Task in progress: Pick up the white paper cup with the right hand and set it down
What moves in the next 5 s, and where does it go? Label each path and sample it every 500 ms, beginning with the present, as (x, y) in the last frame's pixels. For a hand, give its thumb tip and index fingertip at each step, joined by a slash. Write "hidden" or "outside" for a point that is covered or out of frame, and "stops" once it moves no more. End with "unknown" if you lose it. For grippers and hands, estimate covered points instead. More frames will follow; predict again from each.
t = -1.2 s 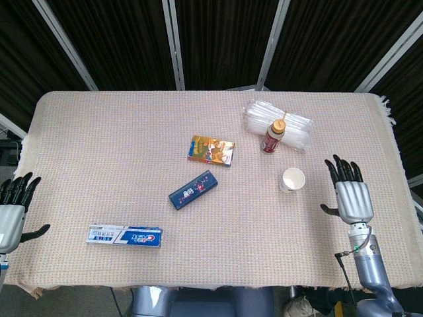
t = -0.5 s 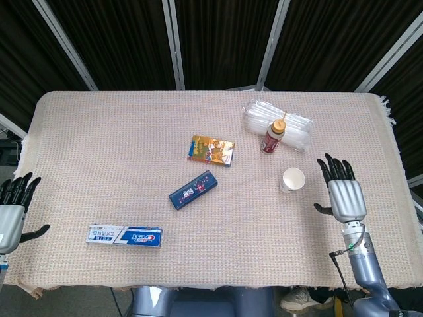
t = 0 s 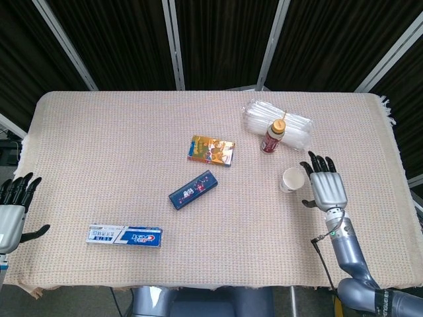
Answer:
white paper cup: (292, 180) (292, 180) (292, 180) (287, 183) (269, 186) (266, 185) (279, 184) (289, 184) (289, 184) (287, 183) (277, 180)
right robot hand: (303, 201)/(300, 163) (297, 196)/(294, 161) (295, 193)/(293, 166) (290, 193)/(290, 170) (271, 196)/(273, 173) (267, 194)/(272, 173) (278, 194)/(285, 164) (285, 195)/(292, 158) (283, 195)/(285, 169) (278, 194)/(280, 173) (267, 188)/(271, 171)

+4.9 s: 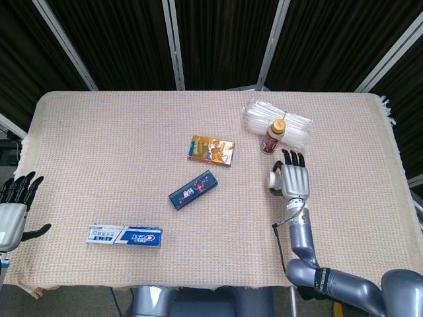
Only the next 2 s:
white paper cup: (281, 180) (263, 180) (270, 184) (280, 188) (279, 188)
right robot hand: (270, 189)/(273, 171) (254, 186)/(262, 169) (260, 189)/(270, 173) (271, 191)/(282, 172) (280, 186)/(298, 153)

